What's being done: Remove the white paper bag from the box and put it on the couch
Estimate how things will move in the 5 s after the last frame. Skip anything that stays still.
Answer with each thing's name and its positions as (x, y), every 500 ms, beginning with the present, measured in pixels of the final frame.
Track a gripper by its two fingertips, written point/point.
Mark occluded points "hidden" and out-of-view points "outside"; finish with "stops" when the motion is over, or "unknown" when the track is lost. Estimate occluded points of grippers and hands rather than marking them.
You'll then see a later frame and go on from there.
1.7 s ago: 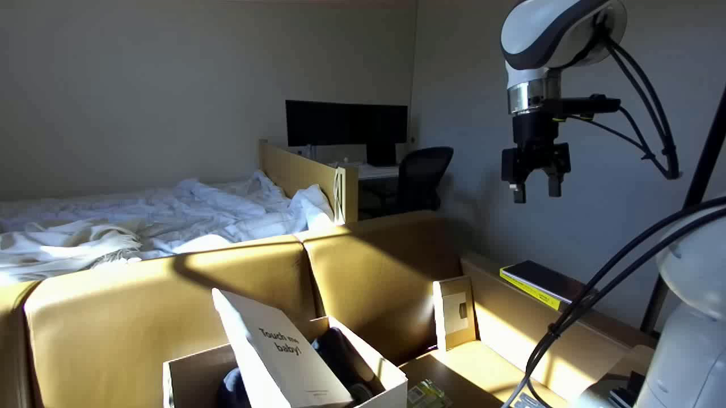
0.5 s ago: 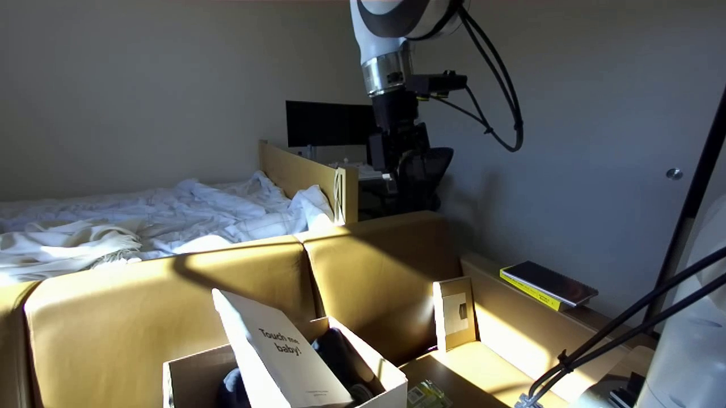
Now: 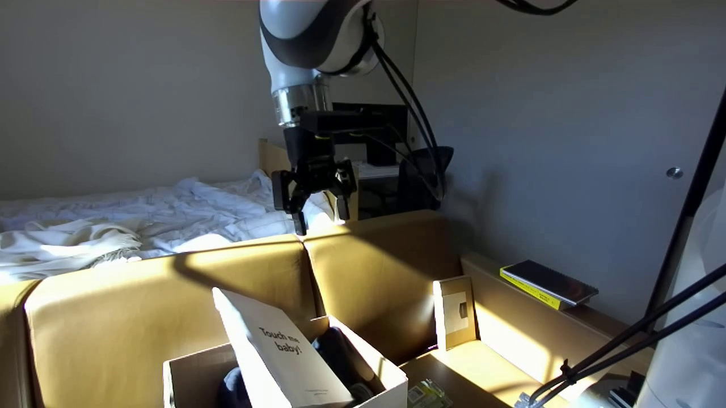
white paper bag: (279, 356) (279, 356) (279, 356) (279, 356) (280, 358) (285, 361) (292, 360) (295, 352) (292, 310) (315, 228) (363, 179)
gripper: (344, 220)/(305, 235) (327, 215)/(289, 233) (261, 272)/(221, 303) (231, 297)/(183, 321) (247, 319)/(204, 339) (266, 331)/(235, 351) (269, 334)/(258, 342) (274, 327)/(265, 333) (265, 283)/(256, 289) (284, 188)/(276, 193) (350, 148)/(344, 153)

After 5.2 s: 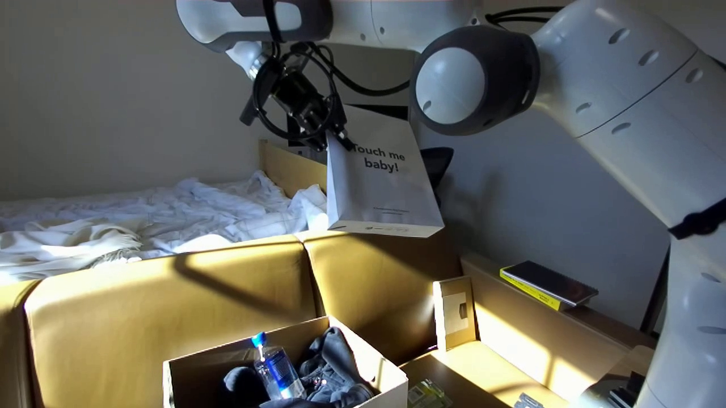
white paper bag: (380, 173) (383, 203) (429, 228) (440, 235) (433, 231) (418, 227) (408, 228) (403, 248) (401, 249) (364, 243) (335, 233)
gripper: (351, 149)/(346, 154) (354, 189)/(351, 191) (400, 222)/(399, 223) (410, 228)/(410, 228) (407, 231)/(406, 230) (400, 233)/(398, 231) (392, 231)/(389, 229) (388, 231)/(381, 226) (385, 230)/(374, 222) (363, 206)/(348, 200) (331, 196)/(310, 190)

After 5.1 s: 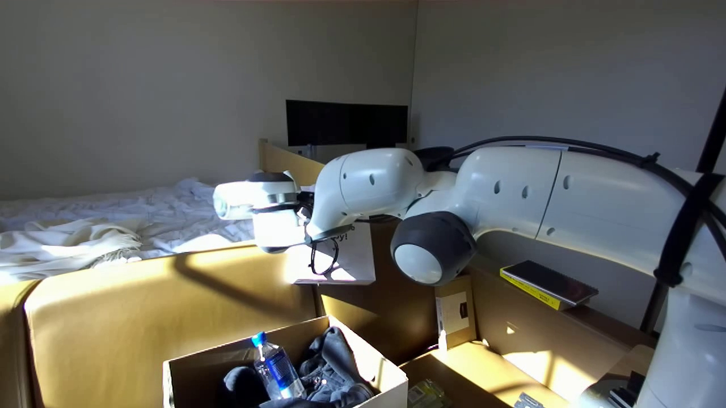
white paper bag: (330, 230) (333, 239) (338, 261) (361, 271) (375, 287) (386, 304) (398, 321) stops
gripper: (328, 197)/(307, 190) (325, 202)/(303, 197) (345, 208)/(327, 202) (377, 210)/(364, 203) (416, 214)/(408, 208) (436, 225)/(428, 222) (410, 220)/(398, 217) (403, 195)/(389, 192) (397, 163)/(379, 162) (395, 182)/(376, 183) (384, 188)/(363, 189)

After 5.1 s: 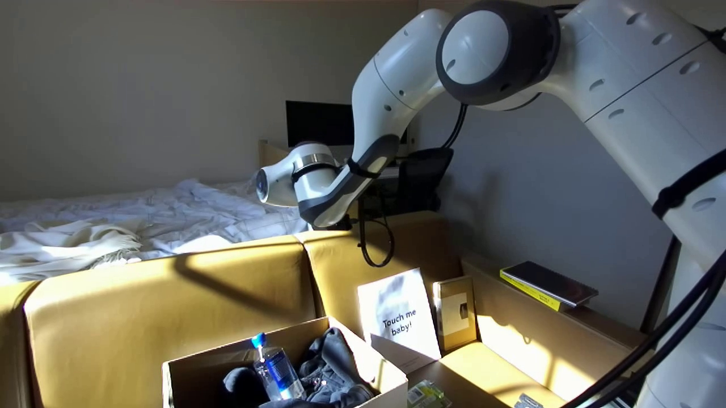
gripper: (378, 194)/(357, 195) (354, 251)/(329, 255) (349, 242)/(323, 246) (380, 201)/(353, 204) (388, 204)/(362, 207) (390, 238)/(361, 244) (409, 247)/(380, 256) (434, 255)/(409, 270) (449, 243)/(427, 260) (424, 274)/(406, 289) (469, 303)/(447, 311)

